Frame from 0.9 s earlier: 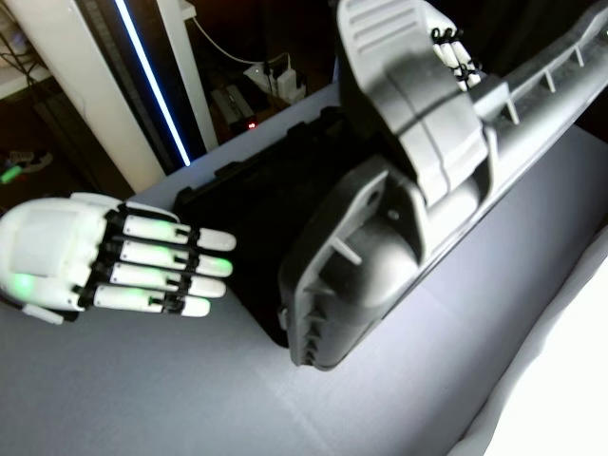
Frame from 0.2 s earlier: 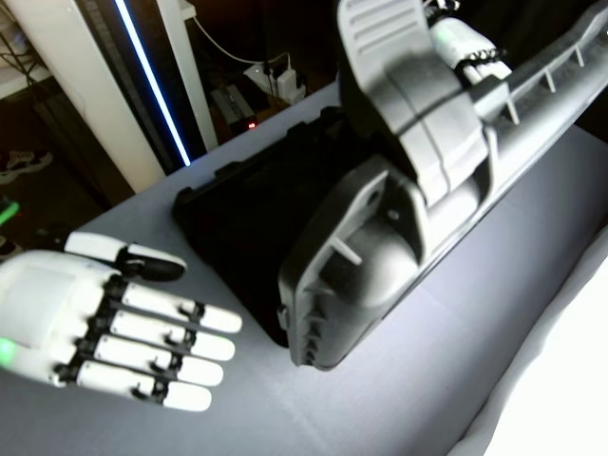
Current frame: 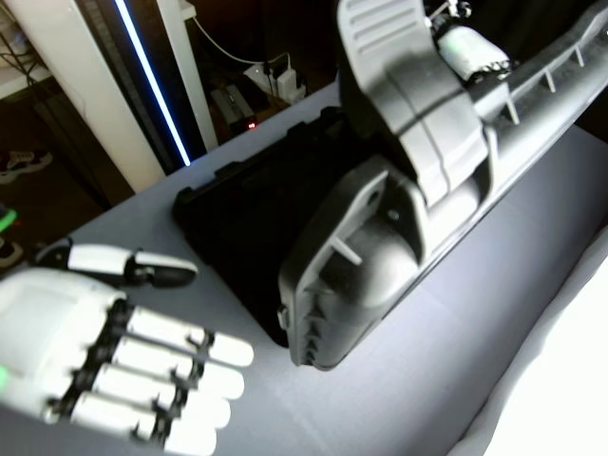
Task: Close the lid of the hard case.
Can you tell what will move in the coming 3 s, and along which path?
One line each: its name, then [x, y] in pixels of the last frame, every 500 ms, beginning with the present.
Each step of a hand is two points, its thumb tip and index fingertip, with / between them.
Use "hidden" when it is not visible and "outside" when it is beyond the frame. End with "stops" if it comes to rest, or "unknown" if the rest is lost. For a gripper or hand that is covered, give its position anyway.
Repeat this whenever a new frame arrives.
black hard case lid: [427, 188] [427, 188] [376, 154] [309, 138] [287, 164] [291, 186] [299, 205]
left robot hand: [197, 273]/[253, 354] [281, 295]/[351, 380] [241, 257]/[336, 327] [211, 223]/[307, 269] [192, 223]/[278, 267] [176, 223]/[244, 264] [160, 222]/[208, 259]
right robot hand: [435, 99]/[513, 123] [472, 120]/[570, 153] [452, 101]/[539, 140] [415, 77]/[487, 109] [397, 68]/[459, 105] [395, 73]/[460, 94] [397, 82]/[467, 78]

